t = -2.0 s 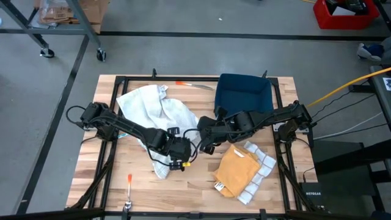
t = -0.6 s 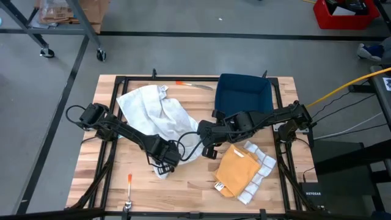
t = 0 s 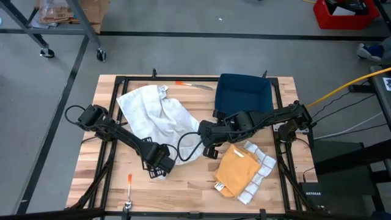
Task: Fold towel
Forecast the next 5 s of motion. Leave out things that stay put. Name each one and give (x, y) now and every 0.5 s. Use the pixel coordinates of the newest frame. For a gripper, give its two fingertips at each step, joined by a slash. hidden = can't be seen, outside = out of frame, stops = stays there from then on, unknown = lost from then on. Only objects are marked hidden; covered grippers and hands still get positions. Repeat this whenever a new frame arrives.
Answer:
white checked towel: (159, 125) (159, 125) (159, 125) (161, 123) (164, 119) (161, 97) (159, 75) (161, 78) (164, 91) (166, 99) (168, 107)
robot's left gripper: (150, 155)/(152, 161) (152, 157)/(154, 162) (151, 158)/(151, 158) (146, 148)/(146, 148) (148, 131)/(148, 131) (141, 89)/(141, 89) (111, 41)/(111, 41) (109, 42)/(109, 42) (127, 92)/(127, 92) (140, 113)/(140, 113) (135, 91)/(135, 91)
robot's right gripper: (204, 135)/(204, 135) (204, 136)/(204, 136) (204, 136)/(204, 136) (205, 125)/(205, 125) (210, 109)/(210, 109) (213, 73)/(213, 73) (217, 31)/(217, 31) (214, 36)/(214, 36) (220, 78)/(220, 78) (222, 92)/(222, 92) (212, 82)/(212, 82)

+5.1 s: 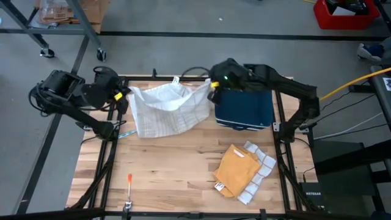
white checked towel: (169, 109) (167, 103) (162, 95) (164, 90) (165, 87) (165, 88) (167, 95) (169, 101) stops
robot's left gripper: (132, 88)/(132, 88) (118, 80)/(118, 80) (109, 73)/(109, 73) (111, 68)/(111, 68) (115, 61)/(115, 61) (112, 65)/(112, 65) (118, 81)/(118, 81) (125, 95)/(125, 95) (130, 102)/(130, 103) (128, 111)/(129, 112) (130, 112)/(132, 115)
robot's right gripper: (211, 80)/(211, 80) (203, 62)/(203, 62) (200, 50)/(200, 50) (199, 44)/(199, 44) (196, 42)/(196, 42) (198, 46)/(198, 46) (200, 61)/(200, 61) (208, 78)/(208, 78) (207, 87)/(207, 87) (210, 94)/(210, 93) (210, 97)/(211, 93)

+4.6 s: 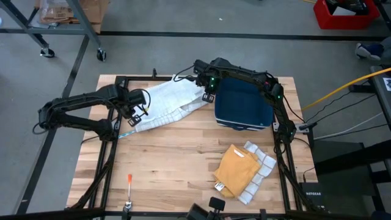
white checked towel: (169, 103) (169, 103) (170, 103) (170, 106) (171, 113) (171, 121) (171, 129) (171, 129) (171, 130) (171, 131) (174, 136)
blue-handled utensil: (136, 130) (136, 130) (136, 130) (137, 132) (139, 136) (142, 141) (146, 151) (146, 151) hidden hidden hidden
robot's left gripper: (129, 111)/(129, 112) (131, 112)/(133, 115) (131, 113)/(133, 115) (132, 113)/(132, 114) (132, 113)/(132, 114) (131, 113)/(131, 114) (126, 132)/(126, 133) (129, 146)/(129, 147) (129, 152)/(129, 153) (137, 154)/(138, 155) (133, 148)/(133, 149)
robot's right gripper: (210, 94)/(210, 94) (208, 99)/(211, 94) (179, 112)/(180, 106) (163, 124)/(165, 117) (168, 132)/(170, 127) (178, 149)/(180, 144) (184, 155)/(185, 150) (184, 154)/(185, 150) (184, 155)/(184, 151) (183, 157)/(184, 152) (184, 159)/(185, 155)

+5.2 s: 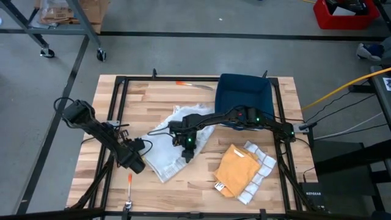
white checked towel: (175, 140) (181, 153) (180, 162) (179, 165) (179, 165) (179, 165) (179, 165) (178, 163) (177, 161) (176, 160) (176, 158)
robot's left gripper: (130, 144)/(130, 145) (132, 138)/(132, 139) (133, 128)/(134, 128) (134, 123)/(134, 124) (148, 140)/(148, 141) (151, 144)/(152, 145) (153, 132)/(154, 133) (151, 121)/(151, 122) (157, 134)/(157, 135) (155, 149)/(155, 150) (152, 161)/(153, 162)
robot's right gripper: (188, 164)/(189, 159) (197, 177)/(198, 172) (200, 186)/(200, 180) (198, 186)/(198, 180) (198, 185)/(197, 180) (197, 185)/(197, 180) (197, 185)/(197, 180) (196, 185)/(195, 179) (192, 171)/(192, 164) (196, 158)/(197, 150) (201, 153)/(202, 147)

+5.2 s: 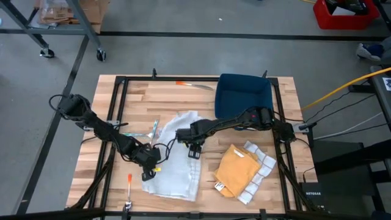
white checked towel: (175, 157) (175, 152) (175, 152) (175, 152) (175, 152) (175, 152) (176, 154) (176, 159) (173, 162) (171, 154) (171, 149)
robot's left gripper: (155, 167)/(155, 168) (159, 165)/(159, 166) (157, 166)/(157, 167) (152, 174)/(150, 180) (154, 184)/(149, 191) (157, 184)/(152, 191) (156, 188)/(155, 189) (155, 192)/(155, 192) (153, 196)/(153, 196) (155, 168)/(155, 168) (155, 155)/(155, 156)
robot's right gripper: (196, 147)/(198, 141) (190, 140)/(192, 134) (190, 157)/(190, 149) (192, 181)/(191, 173) (195, 195)/(192, 187) (196, 196)/(193, 188) (195, 195)/(195, 194) (195, 198)/(195, 198) (193, 192)/(193, 192) (194, 165)/(194, 165) (190, 153)/(190, 151)

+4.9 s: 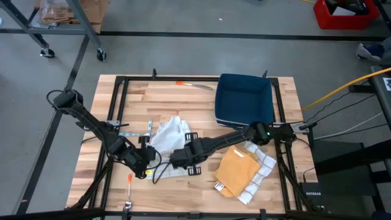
white checked towel: (170, 150) (171, 148) (171, 147) (171, 147) (172, 148) (173, 155) (170, 166) (167, 165) (167, 160) (166, 169) (165, 178)
robot's left gripper: (155, 158)/(155, 158) (155, 141)/(156, 147) (153, 158)/(153, 163) (153, 172)/(152, 178) (154, 172)/(154, 177) (153, 176)/(153, 176) (144, 200)/(143, 200) (143, 182)/(143, 182) (143, 187)/(143, 187) (140, 197)/(140, 197) (144, 177)/(144, 178)
robot's right gripper: (190, 153)/(190, 153) (189, 150)/(188, 141) (190, 171)/(189, 162) (192, 178)/(190, 169) (194, 179)/(192, 171) (194, 181)/(194, 180) (191, 198)/(191, 198) (187, 181)/(187, 181) (191, 187)/(191, 186) (188, 198)/(188, 198) (186, 177)/(186, 176)

